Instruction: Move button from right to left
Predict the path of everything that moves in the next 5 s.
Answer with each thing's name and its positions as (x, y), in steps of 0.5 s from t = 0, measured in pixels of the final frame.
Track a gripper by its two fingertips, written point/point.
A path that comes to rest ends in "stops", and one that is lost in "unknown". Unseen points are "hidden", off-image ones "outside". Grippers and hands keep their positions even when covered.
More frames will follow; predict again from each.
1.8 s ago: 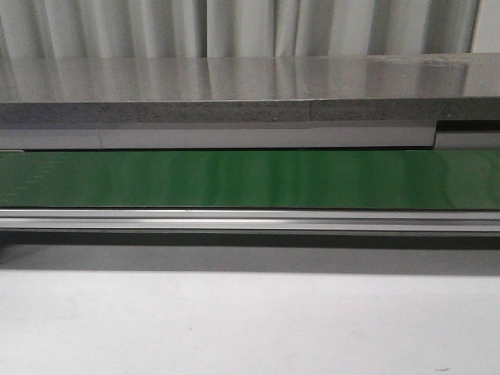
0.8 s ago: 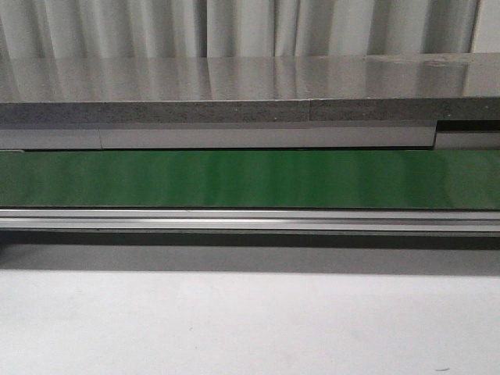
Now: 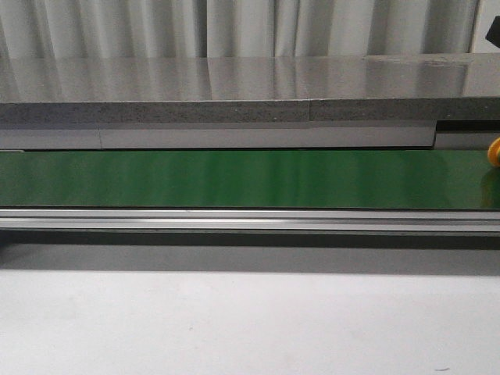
black push button with yellow cap: (498, 158) (486, 164) (452, 166) (413, 166) (375, 166) (339, 166) (302, 166) (267, 166) (231, 166) (195, 166) (160, 166)

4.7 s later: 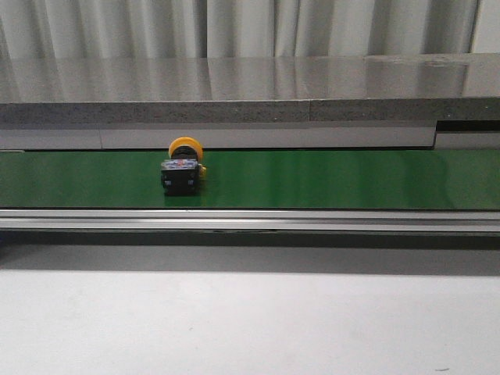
black push button with yellow cap: (183, 166) (147, 166) (112, 166) (81, 158) (57, 131) (37, 109) hidden hidden hidden hidden hidden
left gripper: outside outside (38, 145)/(116, 131) (39, 166)/(111, 154) (22, 146)/(80, 139) (9, 130)/(55, 127) outside outside outside outside outside

